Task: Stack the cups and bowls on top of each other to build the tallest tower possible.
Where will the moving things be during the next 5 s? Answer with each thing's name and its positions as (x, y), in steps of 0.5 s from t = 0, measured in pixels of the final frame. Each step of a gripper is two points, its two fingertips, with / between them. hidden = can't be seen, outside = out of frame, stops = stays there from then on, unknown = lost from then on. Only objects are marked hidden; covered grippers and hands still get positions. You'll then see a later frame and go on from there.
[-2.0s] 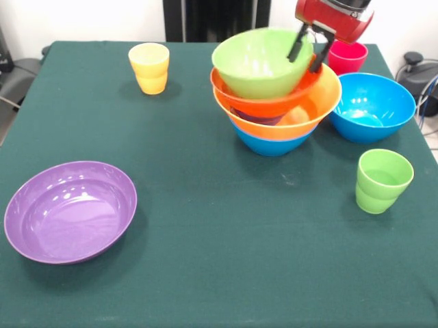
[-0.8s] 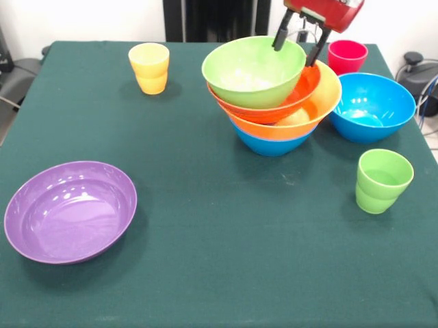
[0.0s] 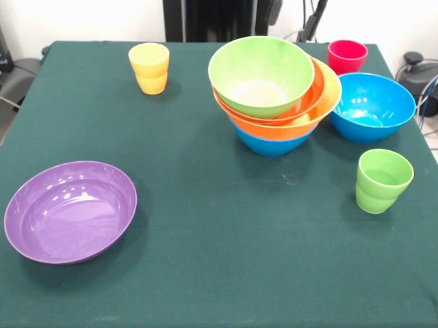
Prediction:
robot gripper: (270, 24)/(303, 40) (253, 19)/(287, 36) (203, 26)/(234, 42) (178, 33)/(209, 51) (183, 42)/(216, 59) (186, 50)/(221, 65) (182, 55)/(218, 69) (173, 60)/(210, 75) (161, 66)/(199, 81) (151, 84)/(190, 98) (152, 102)/(193, 115)

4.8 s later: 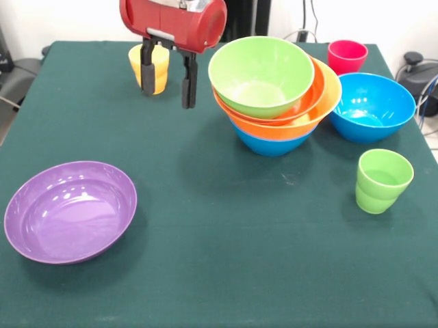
robot gripper: (148, 94)/(188, 108) (158, 113)/(201, 126) (162, 132)/(205, 146) (177, 145)/(220, 157) (183, 143)/(226, 156) (166, 128)/(210, 141) (154, 115)/(200, 129) (142, 115)/(192, 131) (141, 158)/(192, 175) (185, 211)/(238, 228) (211, 232)/(265, 251)

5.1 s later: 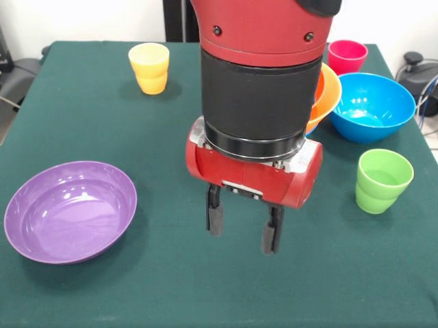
robot gripper: (216, 235)/(270, 254) (191, 241)/(247, 258) (122, 255)/(177, 268) (84, 269)/(135, 282) (85, 272)/(134, 285) (106, 256)/(160, 265) (109, 225)/(164, 232) (104, 218)/(155, 223) (96, 218)/(144, 224) (99, 218)/(145, 224) (107, 221)/(153, 227)

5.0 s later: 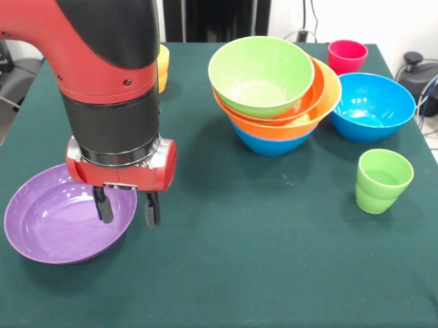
shallow purple bowl: (70, 213) (70, 213) (70, 213) (70, 213) (85, 213) (92, 213) (88, 215) (78, 215) (69, 220) (67, 224) (86, 233)
robot gripper: (107, 221)/(153, 227) (106, 221)/(150, 226) (101, 223)/(145, 228) (114, 227)/(156, 231) (127, 235)/(166, 238) (127, 242)/(166, 246) (141, 243)/(155, 245) (136, 242)/(149, 244) (124, 232)/(136, 235) (114, 222)/(127, 224) (98, 213)/(133, 218)

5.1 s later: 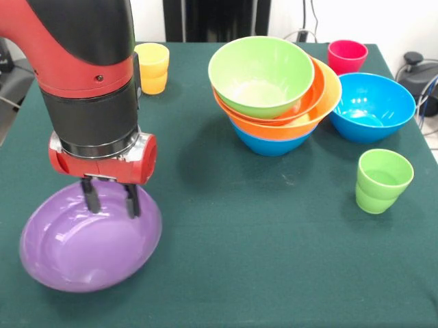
shallow purple bowl: (90, 235) (103, 235) stops
robot gripper: (94, 212)/(134, 217) (90, 204)/(133, 211) (107, 200)/(150, 205) (151, 201)/(194, 205) (179, 205)/(223, 208) (186, 211)/(228, 213) (175, 214)/(216, 218) (173, 215)/(214, 219) (173, 216)/(214, 219) (159, 221)/(200, 226) (142, 225)/(183, 230)

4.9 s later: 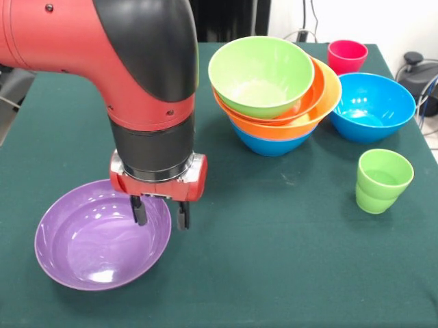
shallow purple bowl: (103, 235) (103, 235) (107, 231) (102, 231) (93, 234) (88, 235) (95, 220) (118, 187) (142, 133) (142, 77) (121, 56)
robot gripper: (142, 224)/(183, 229) (142, 231)/(182, 236) (151, 244)/(188, 249) (144, 252)/(179, 256) (138, 255)/(161, 260) (136, 246)/(155, 252) (145, 217)/(162, 226) (172, 183)/(190, 190) (201, 132)/(219, 137) (204, 78)/(225, 85) (188, 55)/(209, 66)

